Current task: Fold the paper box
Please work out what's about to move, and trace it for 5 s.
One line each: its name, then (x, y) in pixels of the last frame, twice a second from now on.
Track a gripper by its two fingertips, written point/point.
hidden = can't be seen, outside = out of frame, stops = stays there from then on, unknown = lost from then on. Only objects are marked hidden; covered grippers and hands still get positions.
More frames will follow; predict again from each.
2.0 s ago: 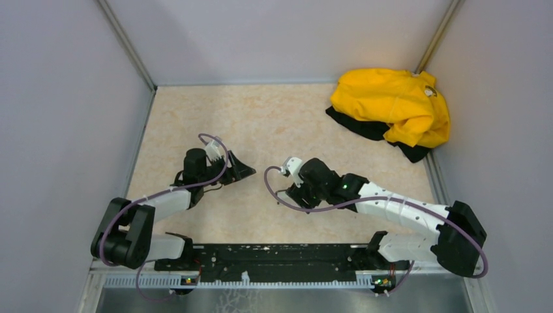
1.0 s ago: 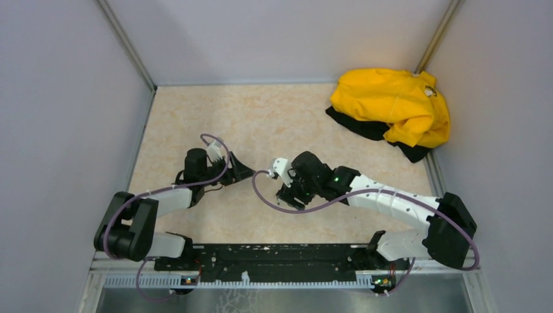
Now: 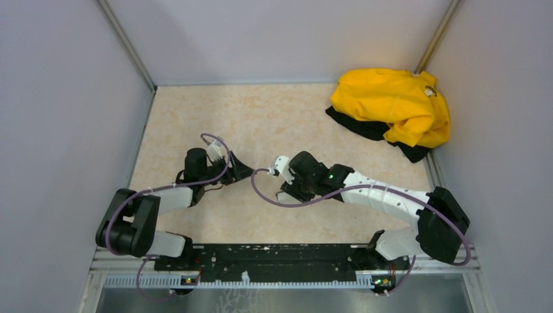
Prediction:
robot's left gripper: (246, 175)/(255, 171) (246, 175)/(256, 171) (247, 175)/(256, 172) (252, 169)/(259, 167) (266, 173)/(272, 176) (261, 165)/(269, 171) (264, 177)/(266, 179) (261, 171)/(272, 183) (269, 175)/(277, 187) (275, 172)/(281, 181) (276, 173)/(281, 181)

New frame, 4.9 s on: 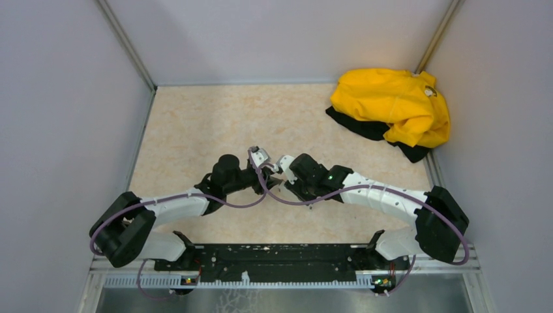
robot's left gripper: (276, 172)/(281, 180) (277, 175)/(282, 183) (279, 177)/(282, 182) (280, 177)/(283, 181) (281, 178)/(283, 181) (282, 178)/(284, 181) (283, 177)/(285, 181) (285, 177)/(287, 179) stops

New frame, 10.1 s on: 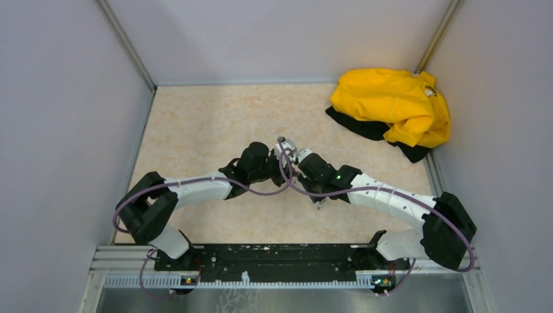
robot's right gripper: (311, 195)/(315, 191) (311, 195)/(315, 191) (312, 195)/(317, 191) (313, 195)/(318, 191) (313, 194)/(318, 191) (313, 194)/(318, 192) (311, 197)/(322, 191) stops

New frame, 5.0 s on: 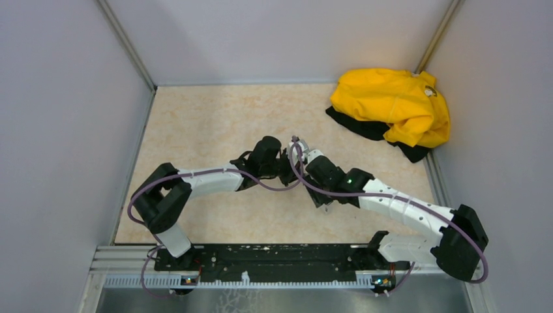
white paper box: (315, 192) (314, 191) (305, 190) (302, 190) (301, 189) (300, 188) (300, 188) (299, 187) (297, 187) stops
robot's left gripper: (305, 177)/(305, 177) (302, 176)/(302, 176) (292, 176)/(292, 176) (286, 178)/(286, 178) (285, 177)/(285, 177) (285, 177)/(285, 177) (284, 178)/(284, 178) (282, 178)/(282, 178) (279, 178)/(279, 178) (276, 177)/(278, 179) (274, 174)/(278, 178)
robot's right gripper: (315, 198)/(326, 191) (316, 195)/(321, 192) (306, 195)/(311, 191) (301, 196)/(305, 193) (299, 195)/(303, 192) (299, 195)/(303, 192) (297, 195)/(304, 189) (297, 193)/(303, 188) (296, 192)/(301, 189) (292, 192)/(297, 188) (292, 191)/(296, 187)

